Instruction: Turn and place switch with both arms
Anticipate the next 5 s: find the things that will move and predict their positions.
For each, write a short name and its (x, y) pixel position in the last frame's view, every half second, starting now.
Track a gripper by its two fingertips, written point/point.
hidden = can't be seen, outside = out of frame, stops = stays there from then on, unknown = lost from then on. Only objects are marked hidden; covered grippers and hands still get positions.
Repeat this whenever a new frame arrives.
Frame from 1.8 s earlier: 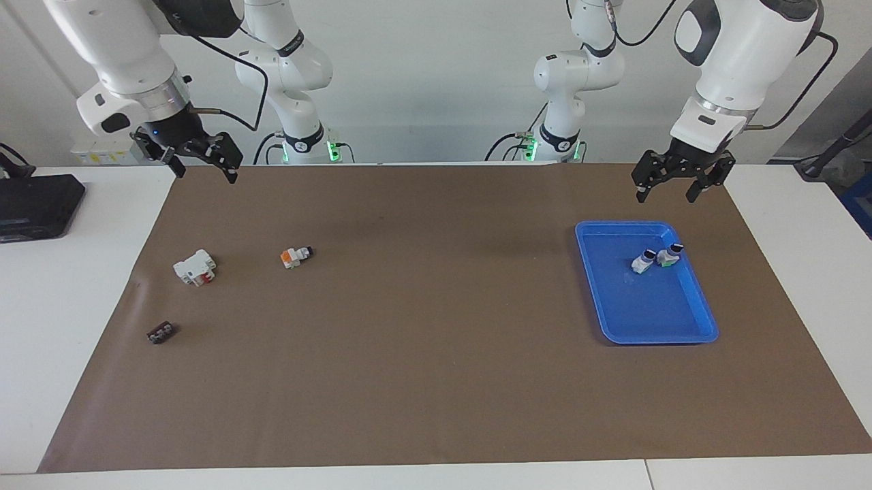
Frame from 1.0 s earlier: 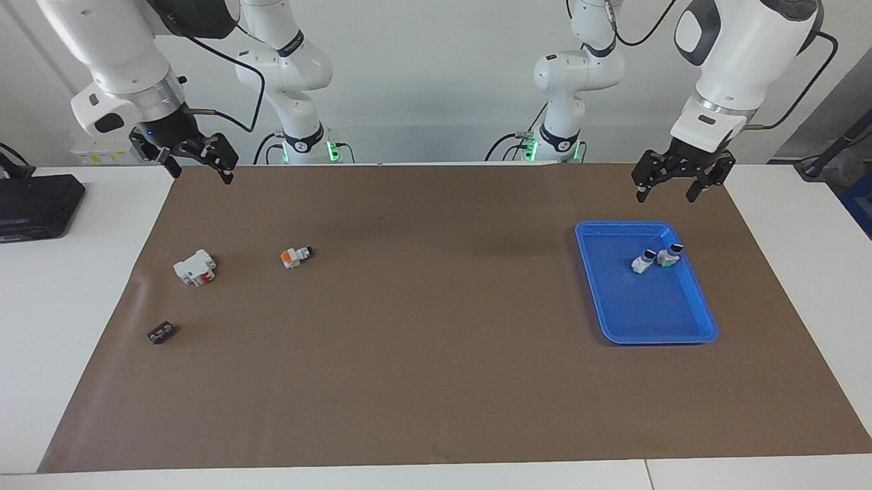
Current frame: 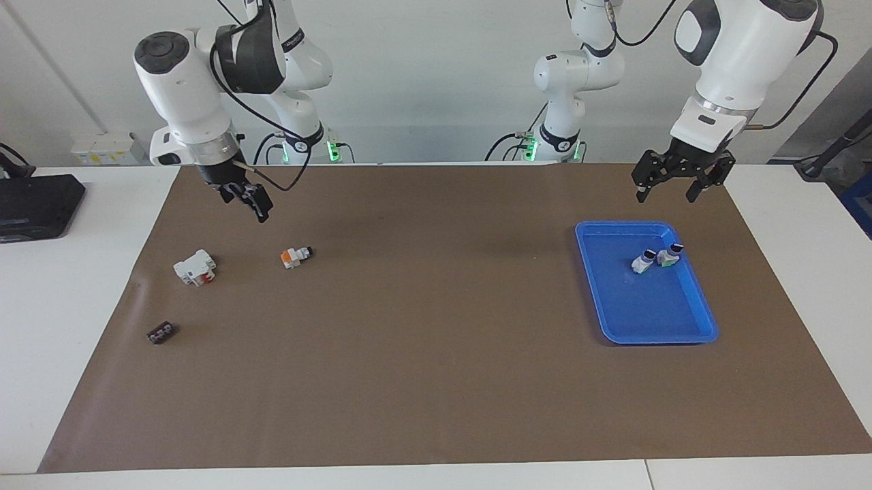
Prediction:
small white switch with black knob: (296, 256) (296, 256) (296, 256) (296, 256) (296, 256) (296, 255) (305, 247) (338, 210) (384, 154) (429, 136) (451, 137)
robot's left gripper: (643, 198)/(690, 198) (643, 198)/(690, 197) (643, 198)/(690, 197) (643, 198)/(690, 197) (643, 198)/(690, 197) (643, 198)/(689, 197) (642, 198)/(689, 197) (610, 196)/(648, 198) (555, 185)/(582, 191) (520, 165)/(533, 171) (518, 144)/(527, 145)
robot's right gripper: (251, 212)/(279, 233) (277, 229)/(299, 251) (281, 239)/(300, 262) (282, 241)/(297, 264) (284, 242)/(298, 265) (289, 249)/(299, 266) (305, 245)/(310, 256) (334, 213)/(337, 225) (392, 146)/(395, 161) (424, 140)/(424, 155) (452, 140)/(452, 155)

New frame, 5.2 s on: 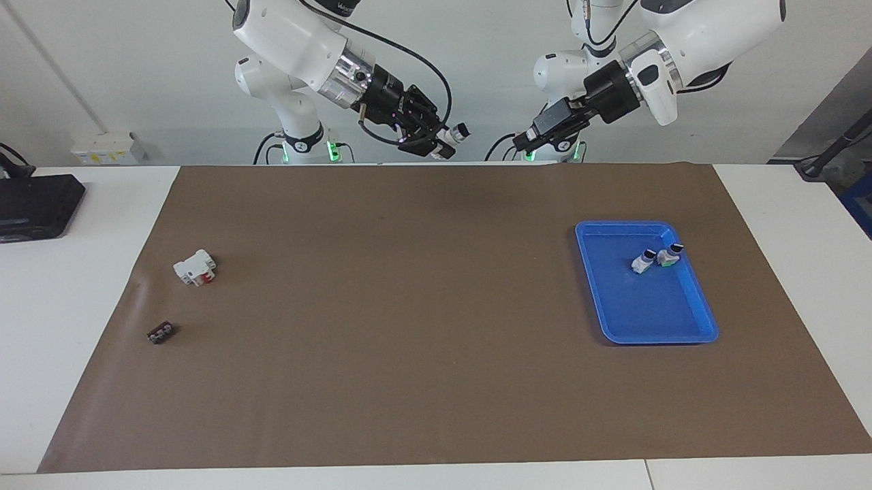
small white switch with black knob: (454, 136) (451, 137) (451, 137) (451, 137) (451, 137) (451, 137) (452, 137) (452, 139) (450, 142) (447, 149) (449, 153)
robot's left gripper: (515, 138)/(524, 138) (474, 115)/(487, 116) (472, 121)/(485, 121) (465, 129)/(476, 131) (458, 130)/(470, 131) (459, 129)/(469, 129) (461, 128)/(464, 128) (460, 131)/(463, 131) (459, 136)/(461, 134) (459, 144)/(459, 141) (462, 148)/(460, 144)

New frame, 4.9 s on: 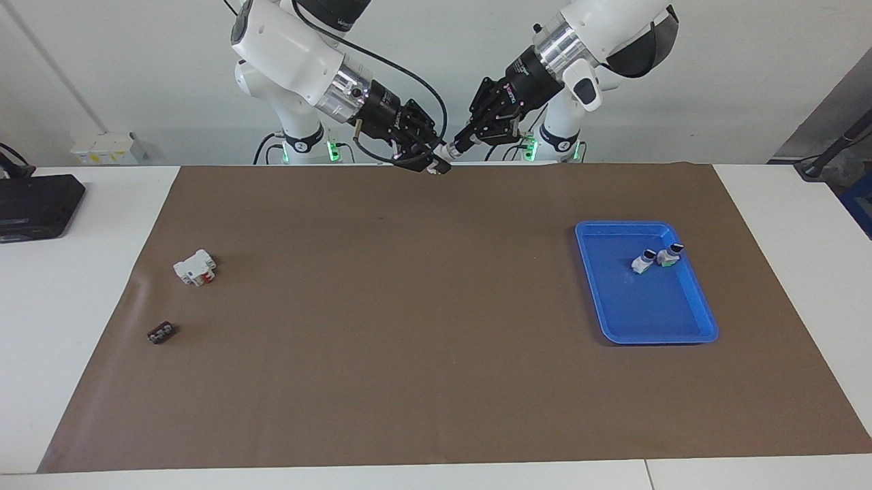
small white switch with black knob: (448, 152) (451, 156) (456, 161) (459, 162) (461, 163) (501, 197) (555, 217) (599, 236) (625, 253) (618, 260) (603, 255)
robot's left gripper: (461, 148)/(460, 143) (466, 151)/(463, 146) (473, 155)/(469, 151) (477, 157)/(474, 153) (503, 180)/(499, 177) (524, 193)/(520, 190) (580, 208)/(576, 206) (628, 224)/(625, 221) (636, 248)/(634, 245) (637, 258)/(631, 244) (649, 272)/(646, 257)
robot's right gripper: (450, 154)/(449, 170) (454, 156)/(453, 172) (459, 159)/(459, 175) (462, 160)/(462, 176) (450, 143)/(451, 163) (397, 145)/(415, 166) (294, 186)/(330, 195) (213, 193)/(257, 198) (185, 177)/(231, 184) (176, 167)/(227, 172) (182, 171)/(231, 177)

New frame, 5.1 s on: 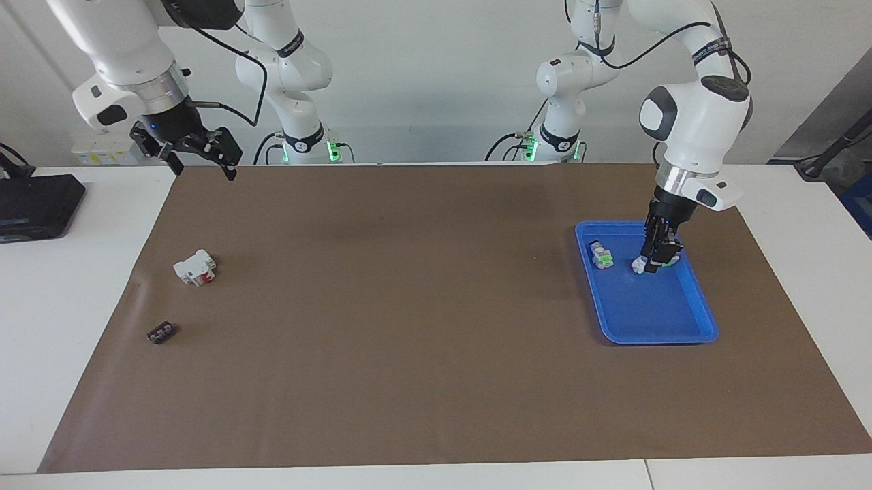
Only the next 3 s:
robot's left gripper: (646, 274)/(645, 260) (630, 265)/(647, 259) (651, 228)/(675, 226) (632, 206)/(660, 207) (647, 220)/(700, 221) (664, 219)/(715, 219) (638, 215)/(690, 217)

